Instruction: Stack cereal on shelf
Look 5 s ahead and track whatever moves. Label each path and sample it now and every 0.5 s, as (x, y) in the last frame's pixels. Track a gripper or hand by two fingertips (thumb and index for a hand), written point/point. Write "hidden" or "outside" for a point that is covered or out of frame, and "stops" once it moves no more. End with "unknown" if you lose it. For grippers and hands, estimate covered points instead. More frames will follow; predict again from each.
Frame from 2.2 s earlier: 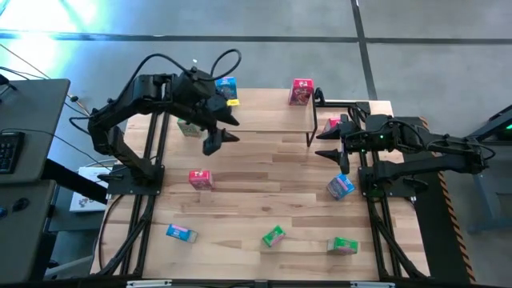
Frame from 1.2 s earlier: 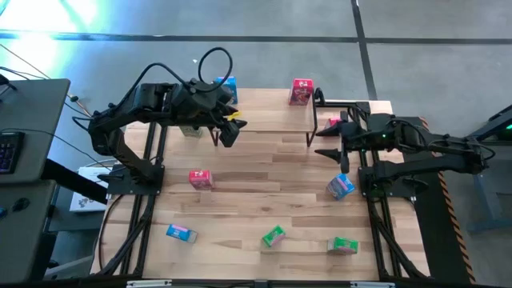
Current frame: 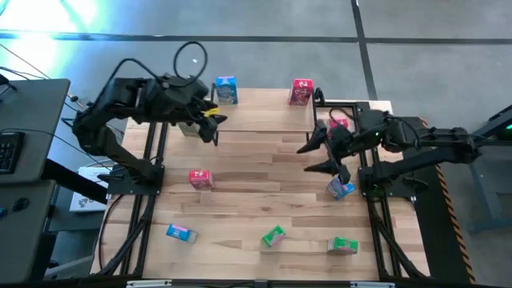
green cereal box: (274, 237) (274, 237) (274, 237) (274, 237) (274, 237) (274, 237) (270, 236) (261, 226) (253, 191) (255, 147) (266, 111)
robot's left gripper: (217, 106)/(225, 116) (202, 105)/(209, 116) (202, 108)/(209, 120) (202, 108)/(209, 120) (202, 108)/(209, 121) (202, 108)/(209, 121) (202, 108)/(209, 121) (202, 107)/(209, 121) (199, 94)/(206, 107) (193, 78)/(202, 90) (184, 67)/(195, 78)
robot's right gripper: (305, 170)/(298, 154) (289, 202)/(282, 187) (280, 226)/(273, 211) (278, 240)/(271, 226) (277, 242)/(270, 228) (278, 240)/(273, 227) (275, 239)/(271, 229) (263, 228)/(262, 218) (256, 192)/(257, 182) (259, 145)/(262, 136) (269, 110)/(272, 101)

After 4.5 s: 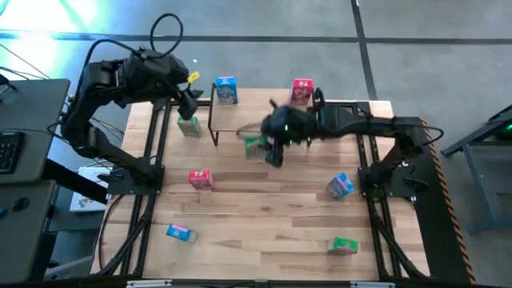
green cereal box: (255, 147) (266, 111) (268, 89) (268, 78) (267, 85) (266, 91) stops
human hand: outside outside outside (314, 282)/(319, 275) (308, 281)/(314, 273) (302, 280)/(309, 270) (302, 280)/(308, 271) (301, 281)/(306, 272) (300, 281)/(305, 271) (301, 280)/(307, 269) (303, 278)/(309, 267)
robot's left gripper: (193, 78)/(202, 90) (184, 67)/(195, 78) stops
robot's right gripper: (259, 145)/(262, 136) (269, 110)/(272, 101) (273, 85)/(277, 77) (272, 78)/(275, 69) (270, 83)/(273, 75) (269, 89)/(271, 81) (267, 91)/(270, 84) stops

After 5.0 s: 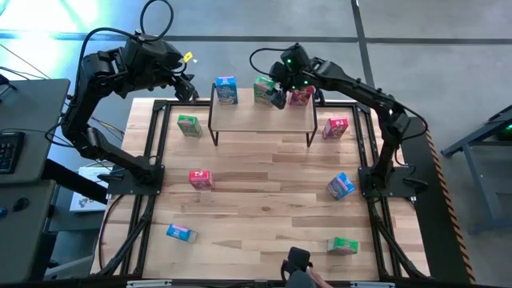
human hand: (303, 278)/(309, 267) (305, 278)/(310, 267) (305, 278)/(310, 267) (315, 284)/(319, 277) outside outside outside outside outside outside outside
robot's right gripper: (267, 93)/(271, 82) (268, 92)/(273, 81) (269, 91)/(274, 80) (270, 90)/(276, 78) (280, 101)/(284, 88) (295, 112)/(300, 100) (315, 131)/(320, 118) (335, 125)/(342, 113) (344, 134)/(350, 122) (338, 129)/(341, 116) (338, 127)/(340, 114)

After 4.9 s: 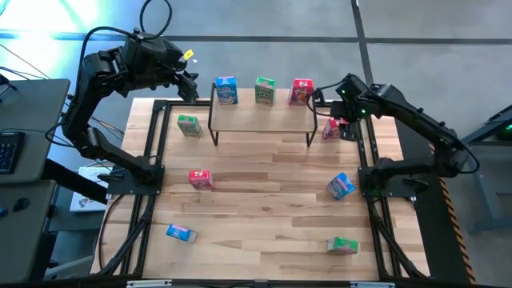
pink cereal box: (335, 128) (335, 128) (335, 128) (335, 128) (334, 128) (334, 128) (339, 132) (342, 141) (340, 138) (335, 117) (325, 101)
robot's right gripper: (338, 127)/(340, 114) (339, 123)/(341, 111) (338, 126)/(340, 115) (337, 127)/(339, 115) (336, 129)/(337, 118) (338, 127)/(339, 120) (343, 132)/(345, 125) (345, 140)/(348, 133) (344, 139)/(348, 132) (347, 115)/(352, 108) (334, 97)/(339, 89)

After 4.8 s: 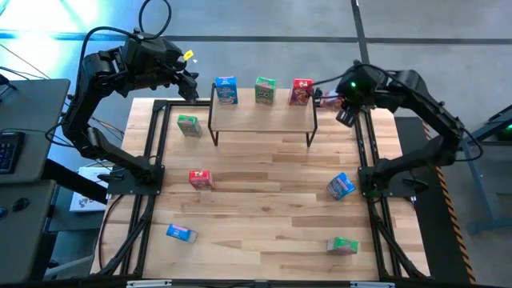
pink cereal box: (332, 100) (315, 102) (301, 104) stops
robot's right gripper: (342, 101)/(347, 93) (322, 102)/(325, 94) (303, 107)/(304, 99) (303, 107)/(304, 99) (301, 104)/(302, 96) stops

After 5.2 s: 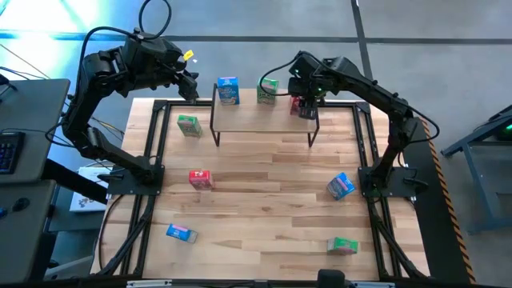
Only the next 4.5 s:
robot's left gripper: (186, 65)/(197, 74) (186, 65)/(197, 74) (185, 65)/(197, 74) (185, 65)/(197, 74) (185, 65)/(197, 74) (186, 64)/(197, 74) (178, 72)/(188, 84) (181, 88)/(185, 102) (182, 106)/(183, 120) (181, 109)/(183, 121)
robot's right gripper: (301, 104)/(303, 93) (302, 103)/(304, 90) (303, 101)/(307, 87) (312, 97)/(318, 83) (314, 104)/(322, 92) (316, 117)/(326, 105) (314, 124)/(325, 113) stops

